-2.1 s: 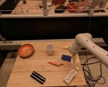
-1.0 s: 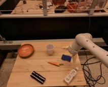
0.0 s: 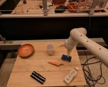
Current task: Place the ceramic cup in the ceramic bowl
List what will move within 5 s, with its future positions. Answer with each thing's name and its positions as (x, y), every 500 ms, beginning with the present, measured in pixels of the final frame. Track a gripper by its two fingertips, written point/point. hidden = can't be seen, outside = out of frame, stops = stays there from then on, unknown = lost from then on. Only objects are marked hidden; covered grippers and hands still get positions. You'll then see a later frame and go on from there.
translucent white cup: (50, 49) (50, 49) (50, 49) (50, 49) (50, 49) (50, 49) (50, 49) (50, 49) (51, 50) (51, 51) (48, 49)
robot's right gripper: (68, 56)/(59, 47) (66, 54)/(57, 45) (64, 52)/(55, 45) (63, 52)/(53, 45) (61, 52)/(52, 46) (60, 53)/(51, 47) (60, 54)/(51, 48) (59, 54)/(51, 49) (57, 53)/(53, 51) (54, 51)/(53, 51) (52, 49)/(51, 48)

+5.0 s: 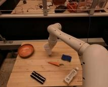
translucent white cup: (48, 49) (44, 49) (42, 48) (38, 48) (35, 48) (32, 48) (31, 47) (30, 48) (29, 48) (29, 49) (28, 48)
robot's right gripper: (52, 49)/(51, 48) (48, 48)/(47, 48) (46, 48)/(45, 48) (43, 48)/(42, 47) (39, 47)/(37, 47) (36, 47)/(35, 47) (35, 47)/(34, 47) (34, 48)/(33, 47) (34, 48)/(32, 48) (35, 49)/(31, 48) (37, 49)/(28, 47)

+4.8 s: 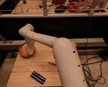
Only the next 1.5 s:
translucent white cup: (28, 49) (27, 48) (25, 47) (25, 47)

